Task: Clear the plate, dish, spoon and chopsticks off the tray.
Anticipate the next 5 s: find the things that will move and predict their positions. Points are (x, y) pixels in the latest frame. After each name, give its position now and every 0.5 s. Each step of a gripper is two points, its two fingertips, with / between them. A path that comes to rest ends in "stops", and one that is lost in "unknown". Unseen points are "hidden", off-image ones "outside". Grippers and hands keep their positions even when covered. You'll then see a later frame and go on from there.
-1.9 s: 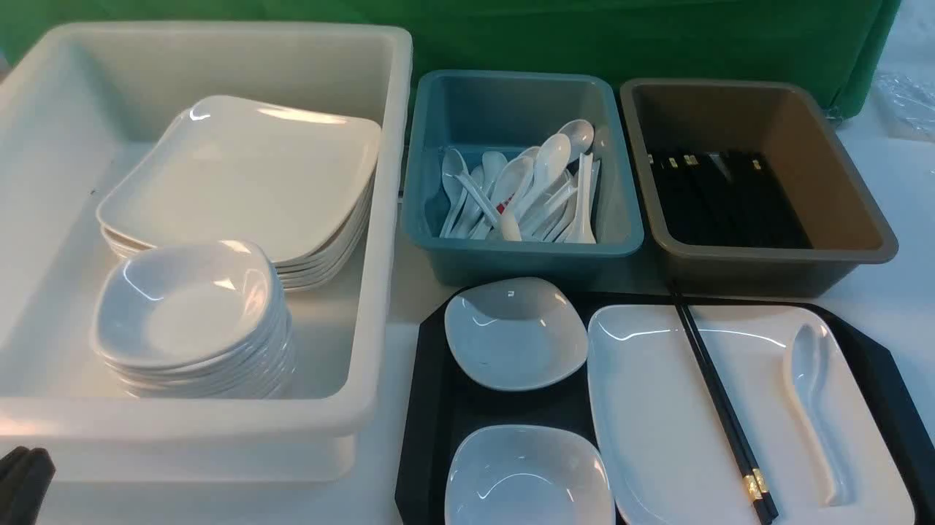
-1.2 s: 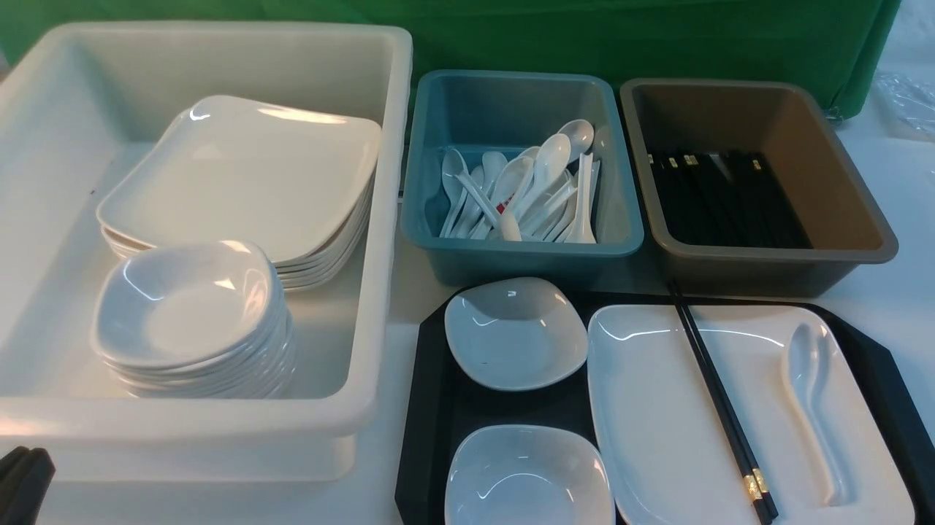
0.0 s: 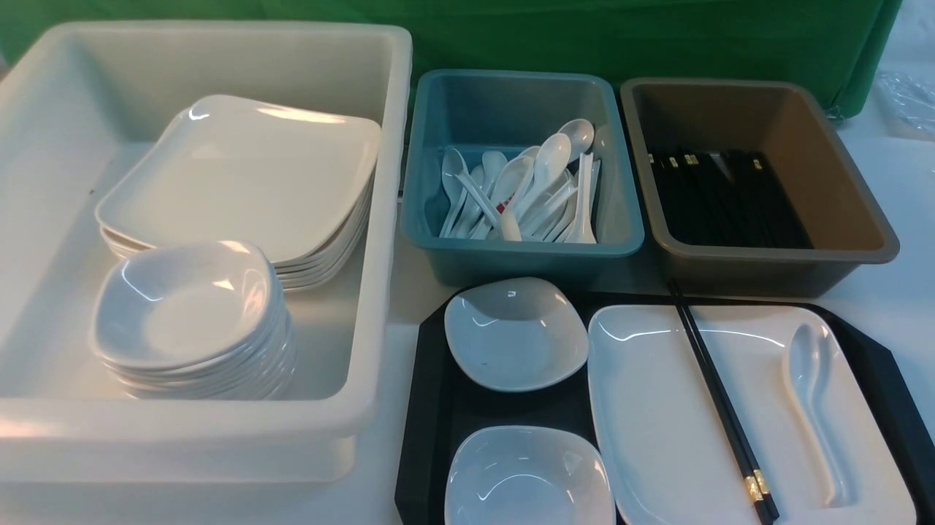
black chopsticks with gold bands: (723, 404) (723, 404) (723, 404) (723, 404) (726, 410) (717, 348) (739, 188) (741, 121) (745, 178) (747, 201) (747, 201)
white soup spoon: (814, 410) (814, 410) (814, 410) (814, 410) (814, 410) (814, 410) (814, 410) (814, 410) (814, 410) (814, 410) (790, 359)
robot's left gripper: outside (40, 196)/(43, 196) (390, 258)/(390, 258) (504, 364)/(504, 364) (504, 362)/(505, 363) (507, 354)/(509, 355) (592, 84)/(593, 85) (590, 100)/(591, 101) (577, 180)/(578, 180) (526, 345)/(527, 346) (529, 342)/(530, 343)
robot's right gripper: outside outside (808, 427)/(848, 423) (710, 412)/(752, 398) (716, 418)/(731, 413) (704, 399)/(720, 392) (757, 54)/(774, 52) (725, 145)/(744, 143) (825, 212)/(833, 211) (821, 415)/(875, 409) (806, 446)/(816, 444)

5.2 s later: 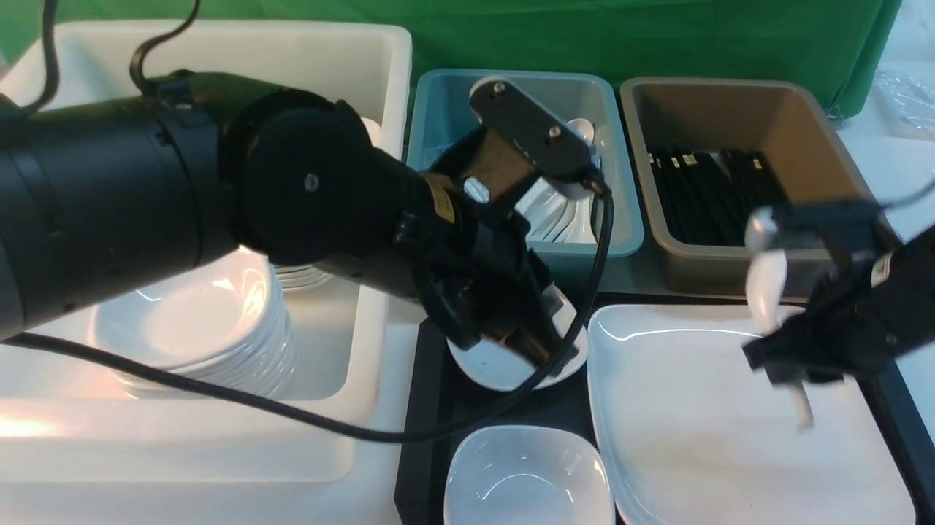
white soup spoon: (779, 334) (643, 66) (555, 83) (551, 122) stops
robot's left gripper: (545, 305)/(546, 306) (420, 35)/(421, 36) (402, 74)/(404, 74) (457, 170)/(458, 171) (525, 349)/(526, 350) (490, 419)/(491, 420) (503, 409)/(504, 411) (494, 399)/(521, 432) (476, 412)/(508, 456) (480, 449)/(493, 467) (491, 443)/(496, 450)
robot's right gripper: (776, 379)/(786, 377) (617, 79)/(625, 77) (540, 111)/(570, 106) (697, 41)/(702, 39) (824, 390)/(827, 387) (765, 515)/(769, 512) (763, 521)/(768, 516) (753, 491)/(760, 485) (751, 483)/(758, 477) (747, 468)/(755, 461) (746, 466)/(754, 459)

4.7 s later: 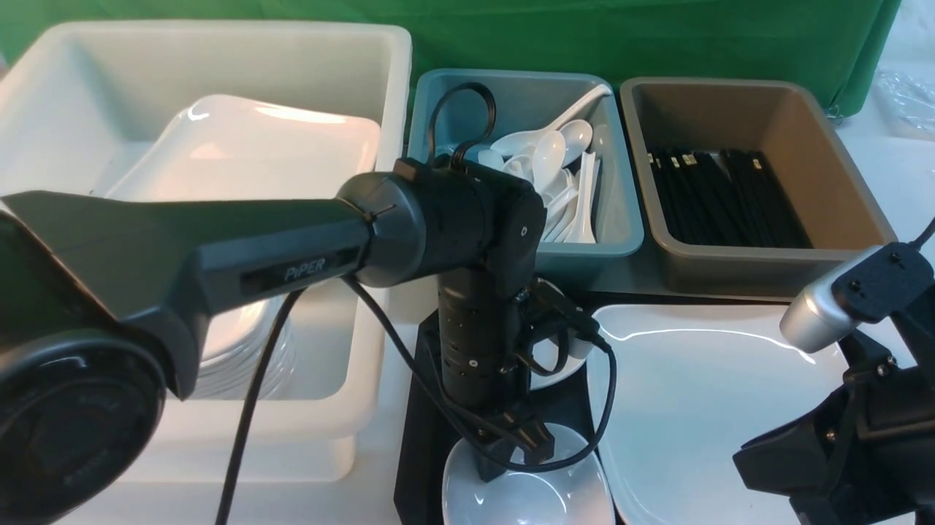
small white dish: (527, 489) (533, 473) (550, 441) (551, 354) (295, 80) (205, 219) (176, 289) (180, 299) hidden hidden hidden
robot's left gripper: (480, 456)/(492, 470) (508, 418)/(510, 420) (527, 376)/(528, 377) (515, 294)/(516, 296) (220, 48)/(222, 48) (101, 243)/(103, 242) (61, 311)/(103, 291) (318, 147)/(321, 148) (554, 361)/(556, 364) (531, 345)/(558, 400) (516, 362)/(536, 406)
robot's right gripper: (746, 466)/(754, 459) (746, 466)/(754, 458) (744, 461)/(754, 453) (740, 439)/(752, 430) (635, 183)/(637, 180) (456, 184)/(457, 181) (474, 187)/(477, 184) (881, 204)/(885, 201) outside outside outside

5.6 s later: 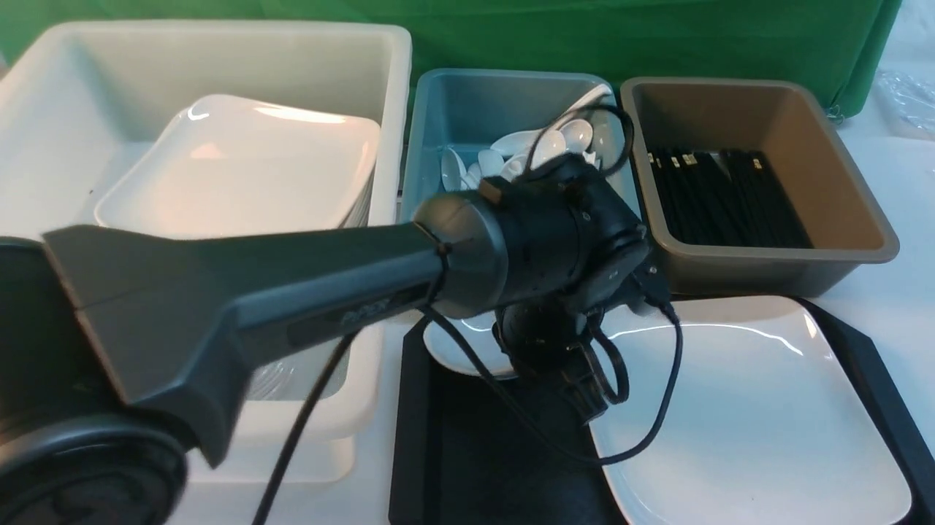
small white dish: (495, 324) (346, 276) (196, 228) (169, 280) (175, 289) (173, 291) (172, 292) hidden hidden hidden hidden
robot's left gripper: (531, 369)/(533, 372) (583, 315)/(585, 317) (318, 11)/(321, 13) (203, 248)/(206, 249) (223, 252)/(254, 260) (294, 156)/(334, 153) (566, 268)/(567, 269) (580, 306)/(625, 327) (579, 319)/(635, 341) (593, 329)/(640, 343) (604, 332)/(620, 337)
robot's right gripper: outside outside (790, 258)/(793, 256) (526, 266)/(528, 264) (490, 256)/(492, 254) (662, 222)/(664, 220) outside outside outside stops

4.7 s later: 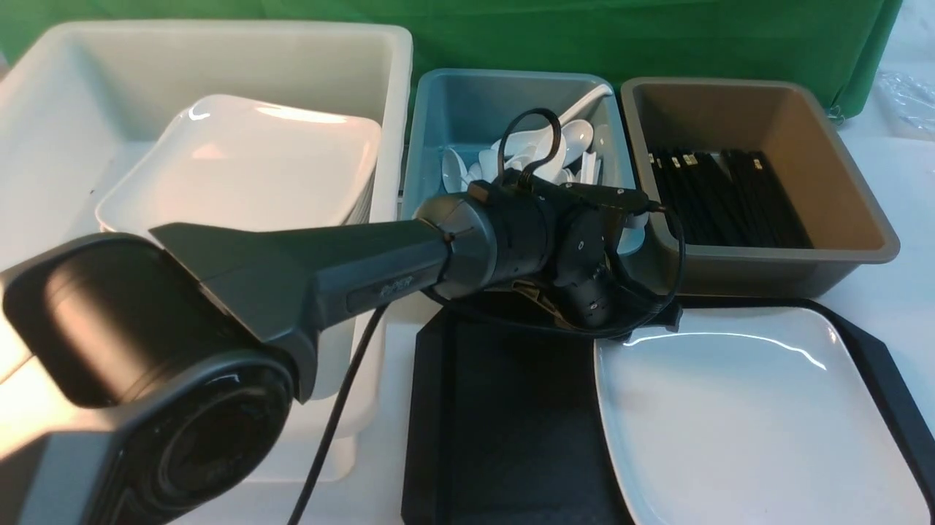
large white square plate: (754, 424) (739, 414) (724, 405) (710, 393) (699, 375) (687, 361) (676, 349) (664, 338) (651, 326) (638, 310) (626, 292)
robot's left gripper: (607, 328)/(623, 333) (613, 308)/(621, 311) (617, 281)/(622, 283) (601, 255)/(604, 256) (606, 222)/(609, 223) (607, 202)/(610, 203) (608, 192)/(611, 193) (607, 176)/(610, 177) (605, 163)/(608, 164) (603, 146)/(607, 147) (596, 142)/(600, 143)

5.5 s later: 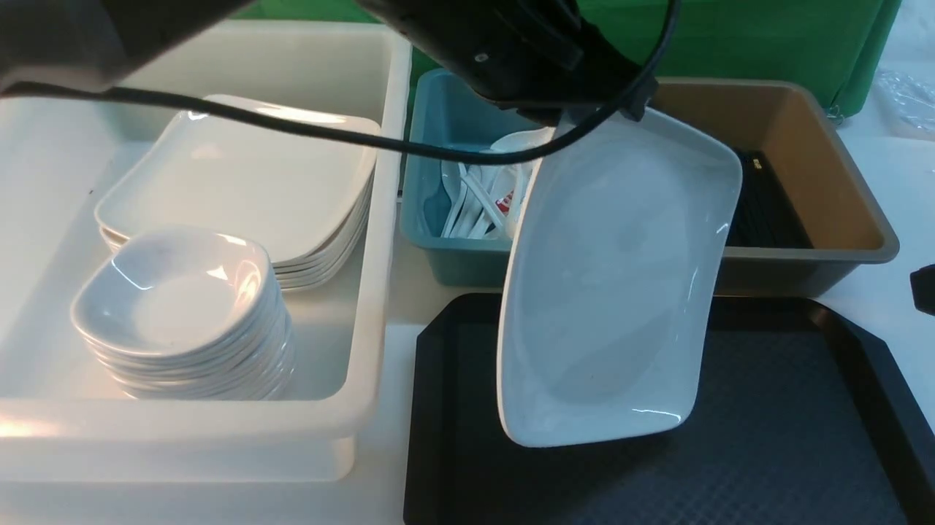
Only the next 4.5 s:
large white square plate: (614, 274) (584, 232) (554, 191) (524, 149) (432, 85) (317, 38) (203, 20) (179, 45) (177, 82) (187, 117)
robot's left gripper: (577, 98)/(581, 100) (516, 58)/(520, 59) (523, 27)/(527, 27) outside outside outside outside outside outside (32, 46)/(35, 43)
robot's right gripper: (933, 286)/outside (877, 262)/(880, 261) (876, 261)/(879, 260) (876, 260)/(879, 259) (876, 260)/(879, 259) (876, 259)/(879, 258) (759, 175)/(761, 174) (594, 185)/(596, 183) (588, 188)/(590, 186) (587, 180)/(589, 178)

